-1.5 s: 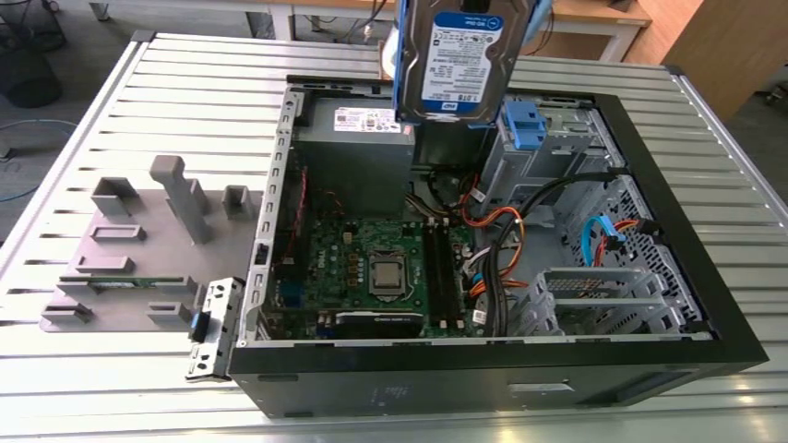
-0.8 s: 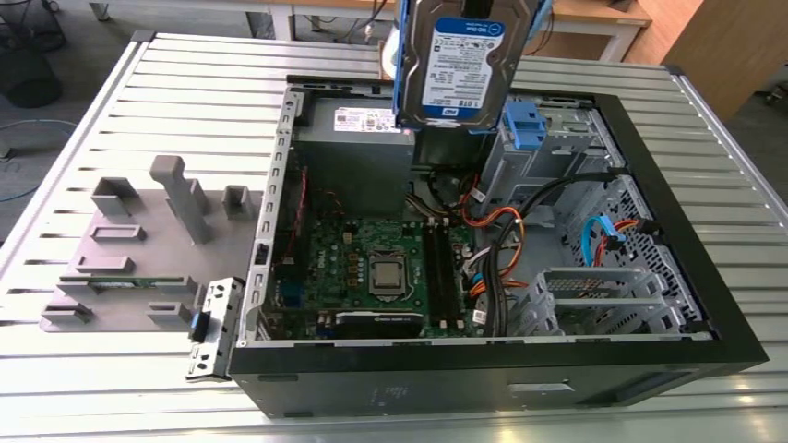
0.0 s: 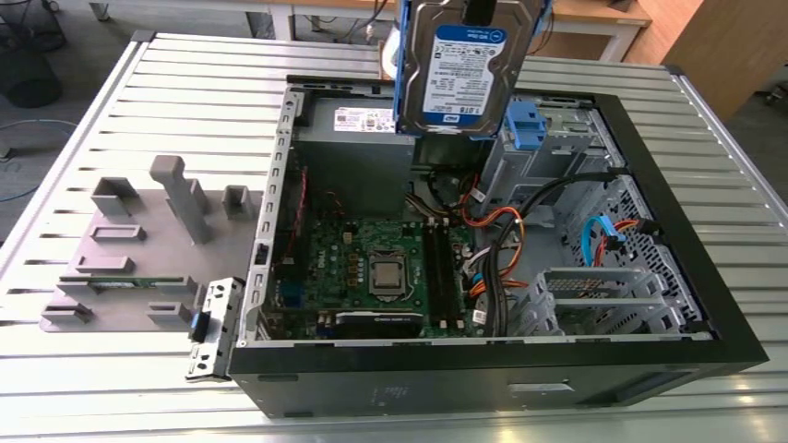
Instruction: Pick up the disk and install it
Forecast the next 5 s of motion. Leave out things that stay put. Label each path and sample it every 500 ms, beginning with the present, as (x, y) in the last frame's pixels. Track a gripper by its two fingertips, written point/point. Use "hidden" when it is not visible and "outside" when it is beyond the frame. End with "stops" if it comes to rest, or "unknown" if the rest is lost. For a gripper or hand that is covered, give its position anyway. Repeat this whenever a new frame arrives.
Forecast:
hard disk in blue caddy: (464, 62) (466, 66) (468, 70) (469, 74) (469, 77) (470, 81) (471, 84) (473, 88) (474, 92) (475, 96) (477, 101)
gripper: (471, 6)/(475, 21) (472, 10)/(476, 26) (473, 15)/(477, 31) (474, 18)/(478, 35) (475, 22)/(479, 39) (476, 26)/(480, 43) (477, 29)/(481, 46) (478, 34)/(483, 51) (479, 38)/(484, 56) (480, 44)/(485, 62) (481, 49)/(487, 68)

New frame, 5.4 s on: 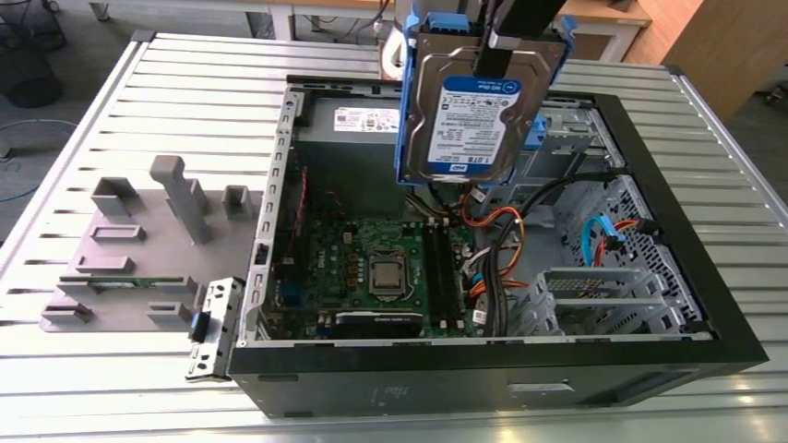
hard disk in blue caddy: (478, 106) (479, 110) (480, 114) (481, 120) (482, 127) (484, 134) (485, 141) (487, 148) (489, 157) (492, 165) (493, 173)
gripper: (482, 53)/(488, 72) (484, 58)/(489, 78) (485, 63)/(490, 83) (486, 67)/(491, 88) (487, 73)/(493, 95) (489, 81)/(495, 103) (491, 89)/(497, 112) (493, 97)/(500, 121) (495, 106)/(502, 131) (497, 114)/(504, 140) (500, 123)/(507, 149)

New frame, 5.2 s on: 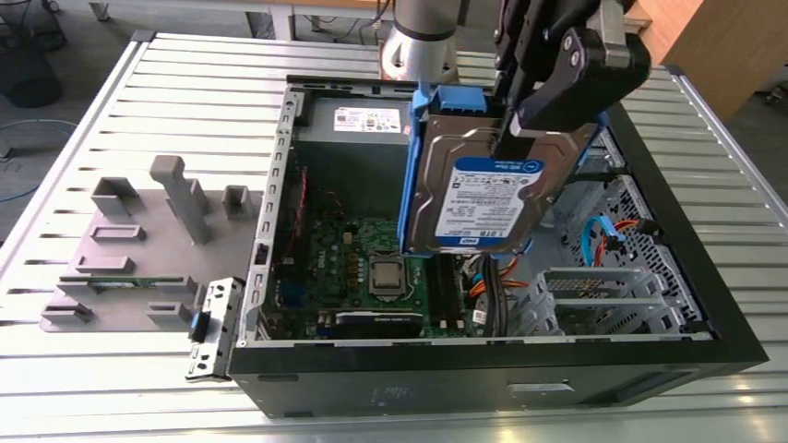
hard disk in blue caddy: (494, 176) (495, 183) (497, 188) (500, 191) (511, 192) (523, 193) (535, 194) (547, 194) (559, 194) (571, 194) (586, 195)
gripper: (500, 126)/(507, 153) (502, 133)/(509, 161) (504, 140)/(511, 169) (506, 142)/(514, 171) (516, 143)/(524, 172) (528, 144)/(537, 172) (543, 144)/(553, 173) (557, 145)/(568, 173) (572, 145)/(583, 174) (585, 146)/(598, 174) (599, 146)/(612, 174)

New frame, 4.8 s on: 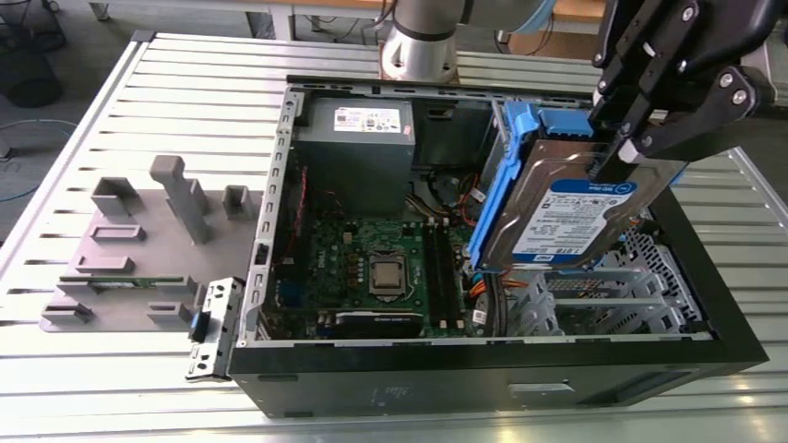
hard disk in blue caddy: (579, 194) (597, 195) (616, 196) (635, 196) (654, 197) (659, 197) (664, 197) (666, 202) (667, 206) (669, 211) (670, 215)
gripper: (593, 146)/(606, 174) (610, 147)/(623, 175) (634, 148)/(649, 175) (658, 149)/(674, 176) (678, 149)/(695, 177) (687, 150)/(705, 177) (687, 150)/(705, 177) (689, 154)/(707, 182) (690, 161)/(708, 189) (693, 165)/(711, 193) (692, 170)/(710, 198)

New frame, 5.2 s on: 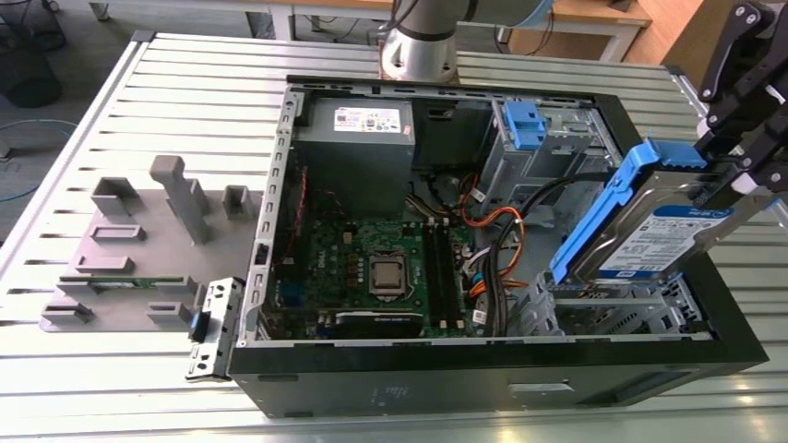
hard disk in blue caddy: (670, 217) (667, 220) (665, 224) (662, 226) (661, 228) (659, 230) (653, 235) (647, 240) (641, 245) (636, 249) (635, 250)
gripper: (691, 172)/(708, 200) (689, 176)/(706, 203) (685, 180)/(702, 208) (683, 183)/(699, 211) (684, 184)/(701, 211) (681, 188)/(697, 215) (675, 194)/(691, 221) (668, 201)/(683, 227) (661, 208)/(676, 234) (655, 214)/(668, 241) (654, 215)/(668, 242)

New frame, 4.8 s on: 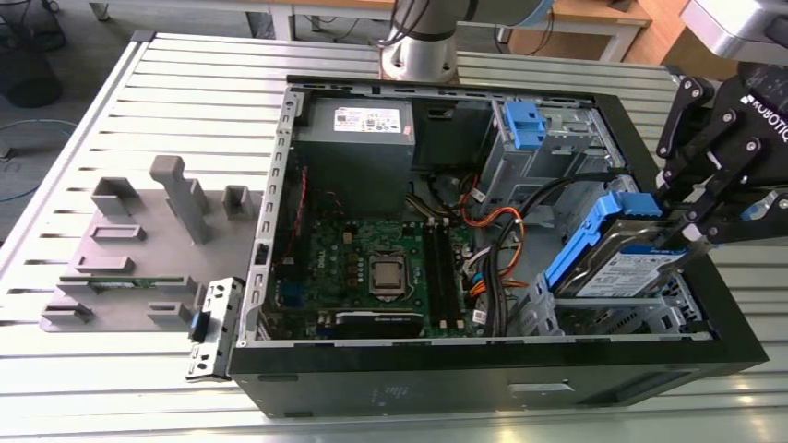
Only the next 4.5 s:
hard disk in blue caddy: (635, 250) (635, 250) (635, 250) (632, 253) (627, 257) (621, 262) (615, 267) (611, 272) (605, 276) (602, 280)
gripper: (654, 215)/(668, 241) (654, 215)/(668, 242) (654, 215)/(668, 242) (652, 217)/(665, 243) (646, 223)/(659, 249) (640, 230)/(652, 255) (634, 236)/(646, 261) (629, 241)/(640, 266) (623, 247)/(634, 272) (619, 251)/(629, 276)

